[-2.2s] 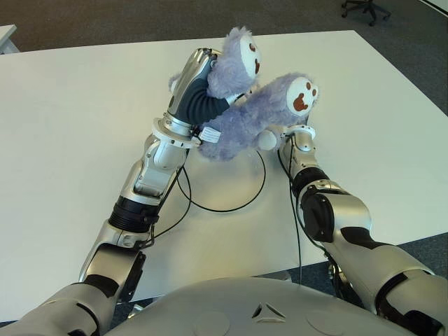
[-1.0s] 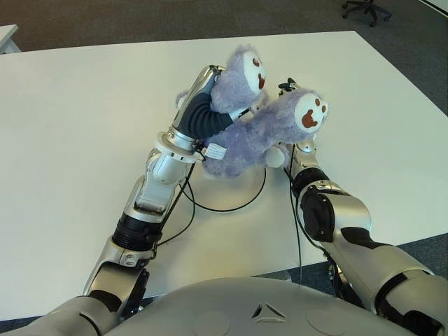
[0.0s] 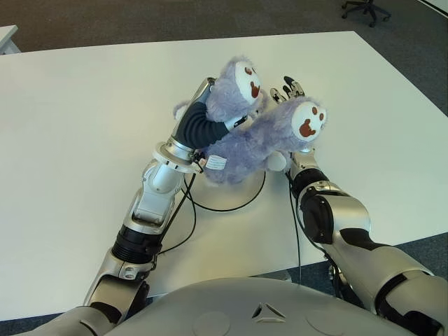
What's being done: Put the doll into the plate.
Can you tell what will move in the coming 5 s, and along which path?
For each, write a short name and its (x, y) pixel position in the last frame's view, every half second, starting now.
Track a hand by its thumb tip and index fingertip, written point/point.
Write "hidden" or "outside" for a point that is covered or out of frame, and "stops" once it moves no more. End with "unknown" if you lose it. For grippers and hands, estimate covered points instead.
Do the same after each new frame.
purple plush bunny doll: (249, 127) (249, 127) (248, 127) (246, 125) (246, 123) (242, 120) stops
left robot hand: (250, 116)/(232, 83) (249, 117)/(231, 83) (249, 117)/(231, 83) (247, 114)/(230, 81) (247, 111)/(230, 78) (243, 108)/(226, 76) (241, 108)/(224, 76) (241, 109)/(224, 76) (237, 107)/(218, 74) (236, 106)/(215, 73) (235, 110)/(216, 78)

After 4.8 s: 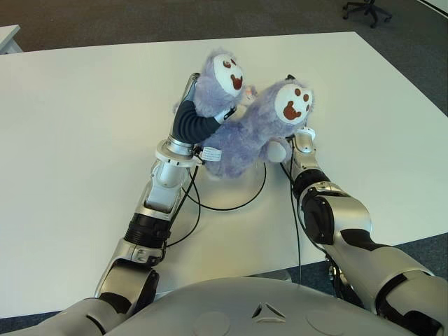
purple plush bunny doll: (243, 120) (241, 123) (239, 125) (238, 125) (238, 126) (240, 128) (239, 130) (238, 131) (240, 131) (247, 131) (248, 131)
left robot hand: (236, 108)/(216, 74) (235, 111)/(216, 80) (233, 113)/(216, 84) (232, 113)/(215, 84) (232, 114)/(215, 85) (233, 117)/(217, 86) (233, 121)/(219, 89) (237, 125)/(221, 91) (242, 130)/(223, 90) (241, 137)/(228, 86) (238, 141)/(230, 84)

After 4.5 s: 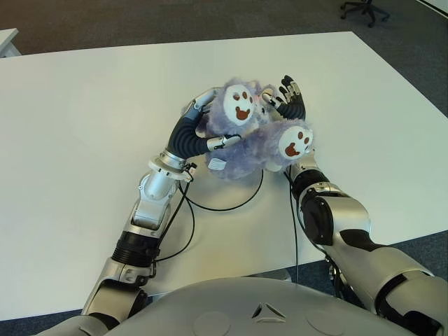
left robot hand: (241, 137)/(228, 86) (237, 141)/(231, 84) (234, 146)/(233, 81) (229, 146)/(229, 76) (223, 143)/(224, 75) (216, 139)/(217, 72) (203, 130)/(200, 63) (189, 125)/(182, 54) (180, 119)/(170, 45) (169, 108)/(155, 42) (159, 90)/(144, 37)

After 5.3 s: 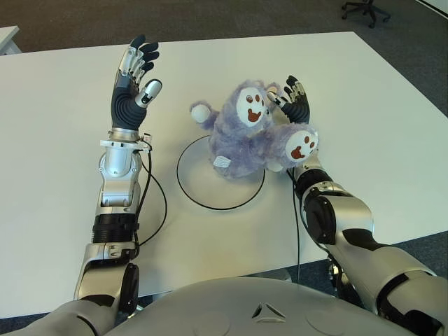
left robot hand: (160, 81)/(143, 34) (159, 77)/(142, 38) (159, 74)/(140, 42) (158, 71)/(139, 46) (156, 72)/(139, 51) (157, 75)/(140, 60) (160, 82)/(143, 71) (161, 83)/(144, 73) (162, 85)/(146, 76) stops

